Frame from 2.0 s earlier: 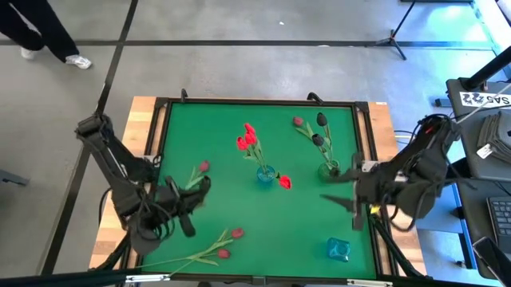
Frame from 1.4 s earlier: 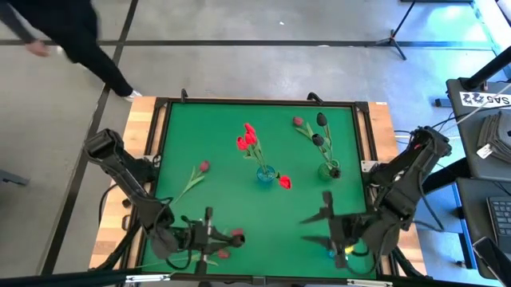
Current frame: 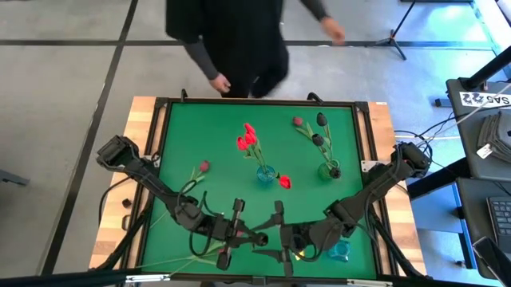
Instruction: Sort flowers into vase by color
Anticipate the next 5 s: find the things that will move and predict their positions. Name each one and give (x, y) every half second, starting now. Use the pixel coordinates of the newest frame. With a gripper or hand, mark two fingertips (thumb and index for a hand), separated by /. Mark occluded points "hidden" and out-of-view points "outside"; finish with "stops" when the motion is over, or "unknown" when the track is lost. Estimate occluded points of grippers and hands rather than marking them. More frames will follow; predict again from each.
black tulip: (255, 240) (256, 241) (298, 211) (339, 181) (364, 152) (361, 143) (355, 149) (350, 156) (348, 160) (348, 166) (348, 166)
hand on the left: (229, 84)/(227, 92) (242, 39)/(237, 45) (241, 34)/(237, 40) (240, 29)/(237, 35) (240, 26)/(237, 33) outside (97, 63)/(97, 69) (54, 50)/(57, 57) outside outside outside
hand on the right: (334, 39)/(341, 45) (489, 102)/(506, 102) outside outside outside outside outside outside outside outside outside
robot's left gripper: (262, 241)/(262, 241) (261, 241)/(260, 242) (238, 243)/(237, 254) (220, 254)/(218, 266) (224, 248)/(223, 260) (227, 245)/(226, 257) (225, 246)/(223, 257) (225, 209)/(227, 218) (212, 181)/(219, 187) (196, 174)/(203, 178) (199, 171)/(200, 172)
robot's right gripper: (252, 253)/(250, 233) (252, 246)/(251, 240) (282, 227)/(282, 223) (347, 170)/(347, 168) (363, 136)/(363, 135) (363, 128)/(364, 126) (356, 133)/(357, 131) (349, 141)/(351, 138) (344, 146)/(353, 135) stops

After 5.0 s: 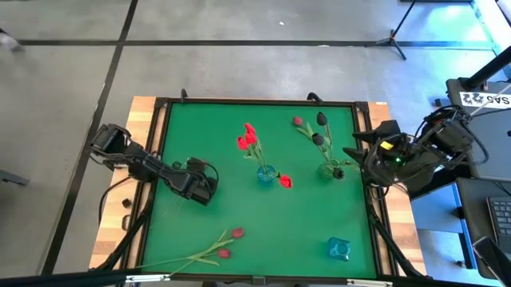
dusky pink tulip: (187, 191) (188, 219) (198, 246) (225, 245) (240, 225) (241, 225) (265, 224) (324, 224) (347, 227) (344, 234) (343, 239)
robot's left gripper: (199, 171)/(200, 172) (215, 191)/(215, 191) (217, 245)/(217, 245) (241, 245)/(241, 246) (249, 232)/(249, 233) (251, 226)/(251, 227) (238, 231)/(236, 245) (215, 270)/(210, 283) (225, 260)/(221, 272) (228, 256)/(224, 269) (220, 247)/(219, 258)
robot's right gripper: (343, 149)/(353, 136) (335, 172)/(336, 149) (317, 248)/(304, 217) (273, 254)/(269, 224) (247, 240)/(248, 215) (241, 229)/(241, 227) (262, 244)/(262, 243) (330, 236)/(330, 235) (349, 227)/(349, 227) (345, 234)/(345, 233) (348, 241)/(348, 240)

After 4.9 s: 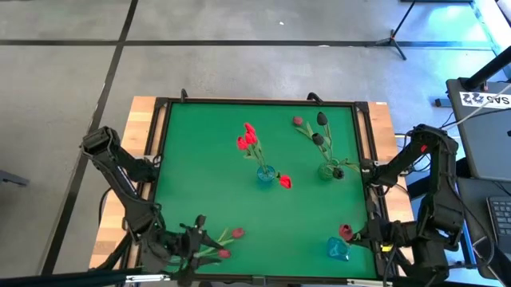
dusky pink tulip: (209, 250) (209, 250) (209, 250) (209, 250) (209, 250) (209, 250) (207, 242) (214, 242) (226, 241) (235, 222) (240, 224)
robot's left gripper: (223, 250)/(221, 262) (213, 247)/(213, 256) (214, 243)/(214, 253) (208, 237)/(210, 246) (220, 236)/(223, 247) (223, 233)/(226, 242) (229, 233)/(229, 233) (238, 234)/(238, 235) (241, 244)/(241, 245) (245, 224)/(245, 225) (251, 224)/(251, 225)
robot's right gripper: (347, 242)/(347, 241) (352, 248)/(351, 238) (360, 242)/(356, 227) (359, 237)/(355, 222) (358, 236)/(355, 221) (357, 234)/(353, 218) (355, 221)/(352, 205) (346, 217)/(345, 198) (290, 243)/(286, 223) (256, 234)/(253, 216) (244, 218)/(243, 206)

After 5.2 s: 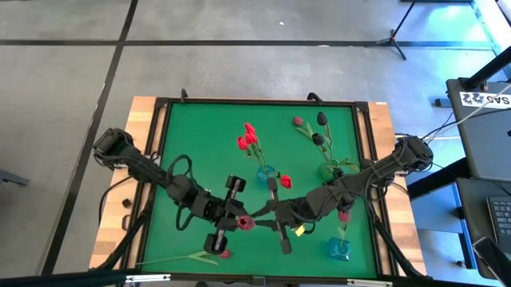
dusky pink tulip: (243, 224) (288, 242) (333, 259) (377, 257) (383, 234) (355, 228) (351, 231) (347, 235) stops
dusky pink tulip: (192, 257) (192, 257) (192, 257) (192, 257) (192, 257) (192, 257) (192, 257) (192, 257) (192, 257) (192, 257) (202, 246)
robot's left gripper: (252, 224)/(252, 224) (251, 222)/(250, 232) (231, 251)/(228, 262) (236, 245)/(233, 255) (245, 233)/(243, 243) (244, 235)/(242, 245) (236, 240)/(234, 249) (214, 244)/(214, 252) (213, 248)/(214, 255) (217, 250)/(217, 257) (228, 244)/(228, 244)
robot's right gripper: (244, 221)/(244, 218) (257, 223)/(257, 222) (316, 246)/(316, 245) outside (370, 234)/(370, 234) (347, 231)/(346, 231) (348, 243)/(347, 235) (362, 236)/(360, 225) (364, 228)/(361, 216) (363, 226)/(360, 214) (358, 212)/(356, 199)

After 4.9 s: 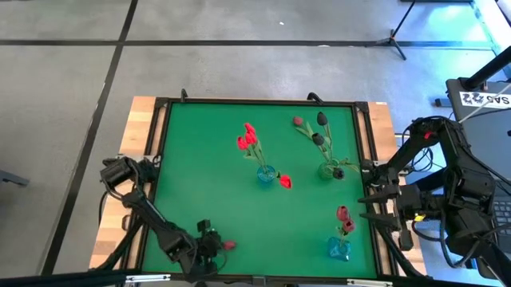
dusky pink tulip: (196, 250) (228, 236) (246, 223) (251, 221) (282, 238) (332, 263) (368, 241) (365, 239) (357, 244) (352, 247) (345, 243)
robot's left gripper: (223, 247)/(223, 247) (255, 233)/(255, 233) (262, 216)/(262, 216) (258, 219)/(257, 219) (263, 229)/(262, 233) (235, 275)/(232, 281) (234, 267)/(233, 271) (235, 267)/(235, 269) (235, 267)/(234, 270) (235, 268)/(234, 270) (237, 260)/(235, 265)
robot's right gripper: (359, 215)/(358, 203) (340, 217)/(339, 202) (284, 239)/(283, 216) (250, 222)/(250, 209) (255, 233)/(255, 232) (322, 281)/(322, 280) (362, 242)/(361, 242) (358, 235)/(358, 234) (354, 246)/(354, 245) (352, 254)/(351, 244) (351, 254)/(350, 239)

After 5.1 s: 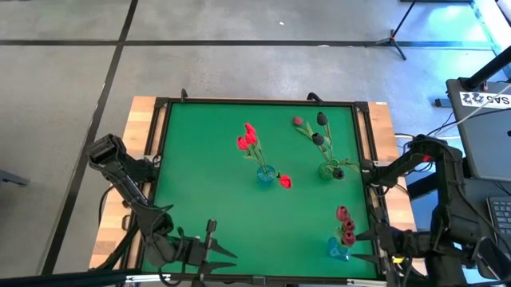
dusky pink tulip: (311, 139) (311, 139) (311, 139) (311, 139) (311, 139) (311, 139) (311, 139) (311, 139) (311, 139) (326, 118) (349, 84)
robot's left gripper: (237, 259)/(236, 265) (238, 234)/(238, 246) (241, 211)/(242, 222) (250, 202)/(251, 212) (230, 211)/(231, 221) (220, 197)/(222, 207) (217, 202)/(219, 212) stops
robot's right gripper: (352, 255)/(351, 240) (369, 255)/(367, 239) (356, 154)/(356, 141) (343, 91)/(355, 88) (319, 94)/(330, 94) (311, 111)/(322, 109) (311, 136)/(321, 132) (308, 138)/(318, 134) (311, 141)/(315, 139) (310, 125)/(310, 125) (325, 85)/(325, 85)

